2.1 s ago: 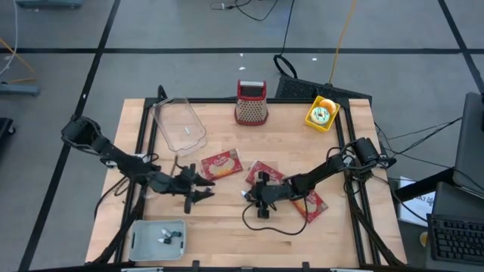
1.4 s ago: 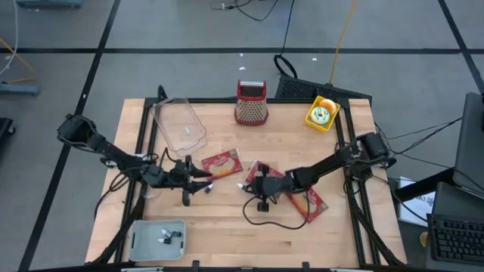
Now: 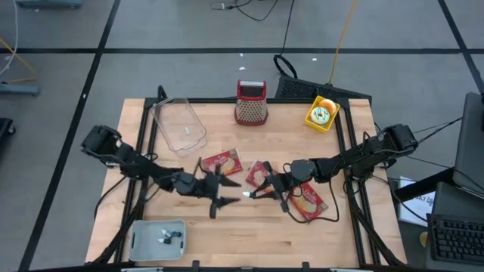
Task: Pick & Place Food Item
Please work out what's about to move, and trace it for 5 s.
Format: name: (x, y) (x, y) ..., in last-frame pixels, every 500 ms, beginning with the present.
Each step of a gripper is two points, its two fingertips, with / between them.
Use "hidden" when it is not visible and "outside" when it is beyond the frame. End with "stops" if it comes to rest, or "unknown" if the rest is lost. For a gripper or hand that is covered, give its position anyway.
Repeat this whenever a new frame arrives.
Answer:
small bottle with white cap: (249, 195) (249, 196) (250, 196) (250, 195) (243, 194) (223, 197) (194, 220) (178, 240) (177, 243) stops
robot's left gripper: (241, 186)/(241, 199) (248, 185)/(247, 197) (249, 188)/(247, 197) (248, 191)/(248, 195) (247, 189)/(246, 192) (222, 193)/(221, 196) (194, 219)/(193, 221) (177, 239)/(176, 241) (168, 238)/(169, 239) (167, 237)/(170, 240) (177, 229)/(177, 233)

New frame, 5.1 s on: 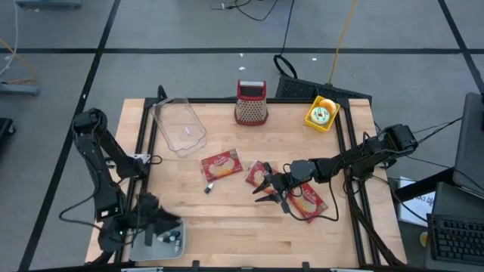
small bottle with white cap: (209, 188) (209, 188) (209, 188) (209, 188) (209, 188) (210, 189) (231, 195) (228, 203) (225, 212) (178, 230) (166, 236)
robot's left gripper: (181, 220)/(181, 225) (207, 194)/(209, 201) (204, 185)/(209, 190) (203, 186)/(211, 194) (204, 186)/(209, 192) (208, 186)/(210, 189) (230, 195)/(230, 197) (237, 192)/(238, 195) (223, 212)/(223, 214) (174, 233)/(175, 234) (161, 239)/(163, 241)
robot's right gripper: (255, 200)/(253, 194) (255, 200)/(253, 194) (255, 200)/(253, 194) (255, 200)/(253, 194) (255, 200)/(253, 194) (255, 200)/(253, 194) (255, 198)/(253, 191) (249, 195)/(247, 188) stops

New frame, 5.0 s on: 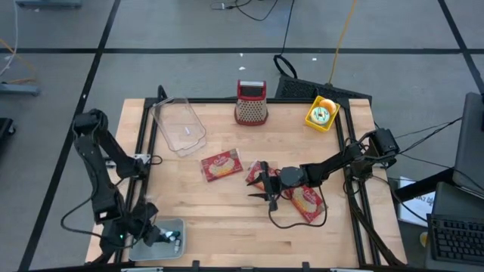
small bottle with white cap: (166, 236) (169, 246) stops
red snack packet: (307, 202) (307, 202) (307, 202) (306, 202) (306, 201) (305, 201) (304, 200) (295, 197) (287, 192) (281, 186) (275, 186)
robot's left gripper: (161, 239)/(163, 241) (163, 239)/(165, 242) (193, 196)/(193, 203) (225, 188)/(226, 195) (235, 178)/(237, 183) (236, 177)/(238, 183) (236, 177)/(238, 183) (236, 177)/(238, 183) (240, 175)/(242, 181) (245, 177)/(246, 183) (259, 180)/(260, 195)
robot's right gripper: (248, 194)/(246, 186) (249, 193)/(247, 184) (282, 205)/(280, 197) (315, 200)/(317, 194) (328, 203)/(333, 198) (322, 212)/(327, 209) (321, 212)/(324, 210) (315, 211)/(315, 210) (299, 201)/(299, 201) (290, 185)/(290, 185) (280, 189)/(280, 189)

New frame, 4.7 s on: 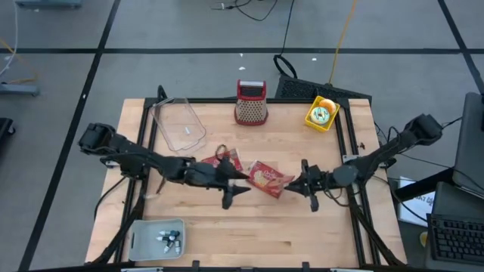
red snack packet: (279, 183) (272, 187) (270, 189) (269, 188) (270, 189) (271, 191) (270, 191) (270, 190) (269, 189) (269, 188) (258, 185)
robot's left gripper: (249, 177)/(251, 188) (262, 182)/(263, 197) (262, 181)/(262, 191) (262, 183)/(262, 190) (251, 181)/(251, 181) (249, 187)/(249, 188) (262, 189)/(262, 196) (259, 174)/(260, 185) (262, 184)/(262, 195) (265, 185)/(265, 194) (264, 192)/(264, 192)

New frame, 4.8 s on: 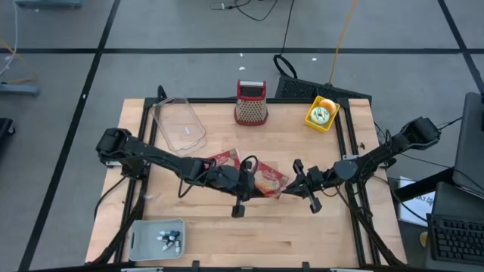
red snack packet: (268, 187) (244, 183) (212, 153) (185, 124) (170, 116) (172, 117) (163, 109) (169, 114) (177, 123) (181, 127) (181, 129)
robot's left gripper: (264, 195)/(264, 195) (253, 179)/(253, 179) (208, 142)/(208, 142) (172, 109)/(172, 109) (160, 109)/(160, 109) (162, 112)/(162, 112) (157, 105)/(157, 105) (164, 112)/(164, 112) (176, 124)/(177, 124) (180, 129)/(187, 130) (195, 123)/(204, 127)

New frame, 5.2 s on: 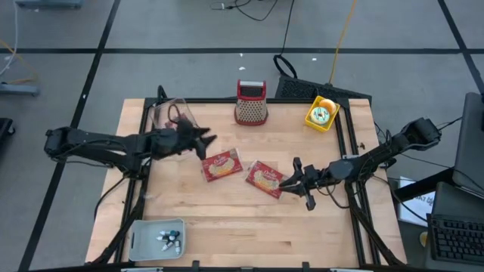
red snack packet: (267, 179) (267, 179) (268, 178) (265, 171) (265, 171) (265, 171) (265, 171) (262, 180) (259, 190) (256, 197) (254, 195)
robot's left gripper: (210, 129)/(217, 135) (230, 152)/(235, 160) (236, 155)/(241, 163) (237, 155)/(242, 162) (237, 156)/(242, 163) (237, 157)/(242, 164) (237, 156)/(242, 164) (237, 157)/(241, 164) (242, 172)/(243, 183) (241, 185)/(239, 199) (251, 188)/(249, 202)
robot's right gripper: (279, 188)/(278, 186) (276, 197)/(275, 189) (281, 192)/(281, 181) (281, 172)/(283, 164) (264, 190)/(264, 180) (257, 187)/(258, 177) (259, 183)/(259, 180) (256, 190)/(256, 189) (262, 203)/(262, 203) (265, 199)/(265, 199) (264, 196)/(264, 196)

